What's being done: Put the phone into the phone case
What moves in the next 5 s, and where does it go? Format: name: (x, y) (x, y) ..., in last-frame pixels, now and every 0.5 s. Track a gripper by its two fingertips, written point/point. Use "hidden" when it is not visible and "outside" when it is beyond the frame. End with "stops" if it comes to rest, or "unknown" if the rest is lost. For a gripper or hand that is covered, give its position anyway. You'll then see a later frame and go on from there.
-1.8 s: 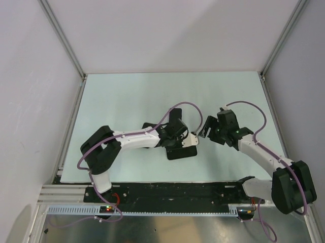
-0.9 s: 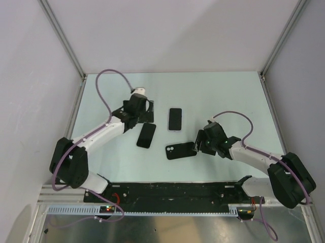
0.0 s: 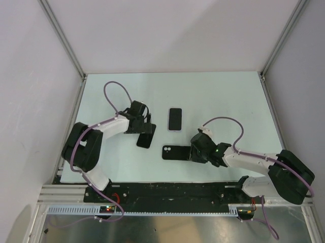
black smartphone: (146, 135) (146, 135) (146, 135) (148, 136) (154, 142) (159, 143) (161, 144) (162, 144) (164, 145) (167, 141) (175, 139)
robot's left gripper: (133, 132)/(148, 132) (139, 130)/(154, 132) (142, 130)/(156, 133) (145, 129)/(156, 132) (152, 134)/(163, 139) (157, 135)/(167, 141) (161, 135)/(170, 142) (162, 137)/(171, 144) (161, 134)/(172, 141) (142, 121)/(156, 122) (141, 131)/(154, 129)
robot's right gripper: (188, 157)/(193, 158) (187, 152)/(198, 154) (191, 149)/(201, 151) (190, 141)/(200, 144) (178, 129)/(185, 132) (172, 130)/(178, 133) (169, 133)/(173, 136) (167, 136)/(168, 137) (167, 136)/(167, 136) (174, 134)/(174, 134) (184, 136)/(184, 136)

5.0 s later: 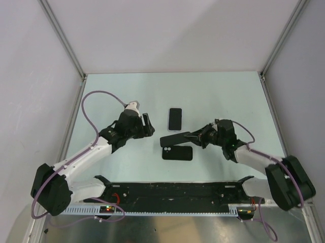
black smartphone: (176, 139) (185, 149) (184, 149) (182, 149) (178, 148) (176, 148) (176, 149) (175, 148) (173, 147) (174, 150) (177, 151)
robot's left gripper: (142, 131)/(154, 130) (147, 139)/(158, 136) (152, 148)/(159, 146) (160, 150)/(160, 149) (162, 148)/(162, 148) (161, 147)/(161, 147) (160, 151)/(160, 151) (160, 151)/(160, 151) (161, 157)/(161, 157) (167, 153)/(167, 153) (164, 151)/(164, 151)
robot's right gripper: (185, 136)/(185, 136) (193, 146)/(193, 146) (192, 147)/(192, 147) (190, 147)/(190, 147) (186, 147)/(186, 147) (184, 146)/(184, 146) (184, 147)/(184, 147) (184, 147)/(184, 147) (182, 145)/(182, 145) (183, 148)/(186, 150) (187, 151)/(192, 154)

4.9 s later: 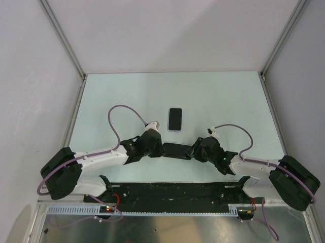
robot's left gripper: (165, 151)/(165, 151) (164, 149)/(164, 149) (167, 150)/(167, 150) (169, 154)/(169, 154) (172, 153)/(172, 153) (170, 150)/(172, 151) (161, 151)/(166, 151) (163, 153)/(166, 154) (165, 153)/(167, 153) (166, 151)/(166, 152) (166, 150)/(166, 150)
robot's right gripper: (187, 151)/(192, 153) (188, 151)/(194, 153) (193, 150)/(199, 152) (193, 153)/(196, 153) (193, 152)/(194, 152) (193, 152)/(197, 153) stops

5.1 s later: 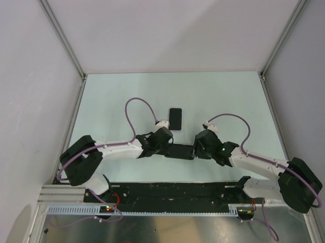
robot's left gripper: (166, 150)/(166, 150) (167, 148)/(170, 148) (174, 160)/(174, 160) (175, 158)/(175, 158) (168, 152)/(168, 152) (167, 148)/(169, 149) (169, 152)/(171, 152) (172, 152)/(174, 152) (171, 155)/(173, 155) (171, 157)/(174, 157) (170, 159)/(173, 160)
robot's right gripper: (191, 152)/(198, 153) (191, 141)/(198, 142) (189, 140)/(195, 141) (189, 145)/(193, 145) (187, 158)/(191, 158) (188, 152)/(192, 153) (187, 151)/(191, 152) (185, 152)/(190, 153) (185, 158)/(190, 158) (185, 160)/(188, 160) (184, 159)/(187, 160)

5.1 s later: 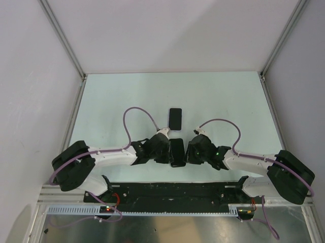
robot's left gripper: (170, 160)/(173, 160) (172, 160)/(174, 160) (173, 160)/(174, 160) (174, 161)/(174, 161) (173, 161)/(174, 161) (172, 160)/(176, 160) (168, 147)/(175, 147) (168, 140)/(171, 140) (170, 141)/(171, 141) (171, 140)/(171, 140) (173, 138)/(173, 138)
robot's right gripper: (183, 159)/(187, 160) (182, 159)/(187, 160) (182, 159)/(187, 160) (182, 159)/(187, 160) (182, 159)/(188, 160) (182, 154)/(188, 155) (186, 146)/(192, 147) (182, 143)/(188, 143) (181, 143)/(187, 144) stops

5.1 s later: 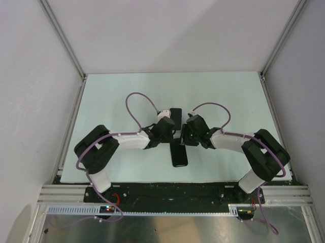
robot's left gripper: (172, 138)/(173, 138) (164, 136)/(169, 136) (168, 142)/(171, 142) (171, 143)/(171, 143) (171, 143)/(171, 143) (171, 144)/(171, 144) (171, 144)/(171, 144) (171, 144)/(171, 144) (171, 144)/(171, 144) (171, 143)/(171, 143) (168, 149)/(168, 149)
robot's right gripper: (179, 142)/(185, 143) (179, 142)/(185, 143) (179, 142)/(184, 143) (179, 142)/(184, 143) (179, 142)/(184, 143) (179, 142)/(184, 143) (179, 142)/(184, 143) (178, 143)/(185, 143) (174, 143)/(185, 143) (173, 143)/(185, 142) (172, 141)/(184, 141)

